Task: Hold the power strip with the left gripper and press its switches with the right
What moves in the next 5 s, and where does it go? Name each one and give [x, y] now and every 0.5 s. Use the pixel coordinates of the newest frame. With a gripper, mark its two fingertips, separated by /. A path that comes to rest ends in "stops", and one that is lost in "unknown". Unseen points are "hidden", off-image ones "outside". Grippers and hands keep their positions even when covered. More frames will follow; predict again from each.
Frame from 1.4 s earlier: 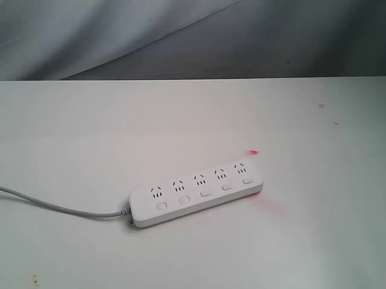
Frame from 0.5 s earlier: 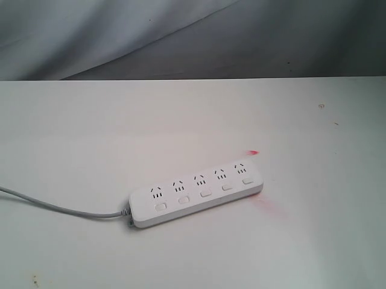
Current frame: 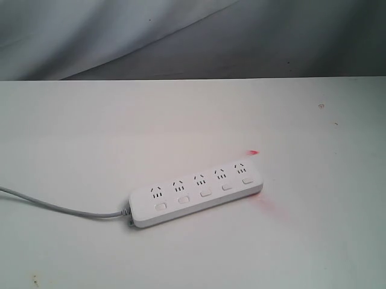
robot's left gripper: outside [37, 70]/[37, 70] [156, 163]/[156, 163] [166, 199]/[166, 199] stops
robot's right gripper: outside outside [286, 127]/[286, 127] [249, 162]/[249, 162] [250, 179]/[250, 179] [249, 185]/[249, 185] [254, 182]/[254, 182] [251, 187]/[251, 187] [237, 157]/[237, 157] [232, 180]/[232, 180] [231, 185]/[231, 185]

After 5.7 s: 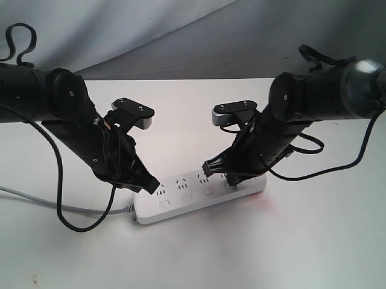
robot's left gripper: [165, 202]/[165, 202] [165, 202]/[165, 202] [165, 202]/[165, 202] [165, 202]/[165, 202] [165, 202]/[165, 202] [165, 202]/[165, 202] [165, 202]/[165, 202] [165, 203]/[165, 203] [164, 203]/[164, 203] [164, 206]/[164, 206] [118, 64]/[118, 64]
robot's right gripper: [230, 183]/[230, 183] [228, 190]/[228, 190] [224, 171]/[224, 171] [203, 190]/[203, 190] [206, 185]/[206, 185] [210, 188]/[210, 188] [207, 191]/[207, 191] [209, 196]/[209, 196] [216, 171]/[216, 171] [247, 196]/[247, 196] [345, 133]/[345, 133]

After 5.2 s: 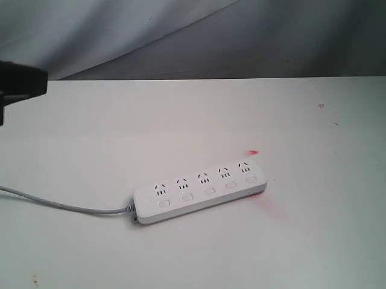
robot's left gripper: [63, 91]/[63, 91] [7, 164]/[7, 164] [27, 181]/[27, 181] [26, 199]/[26, 199] [26, 199]/[26, 199] [26, 199]/[26, 199] [11, 200]/[11, 200] outside outside stops

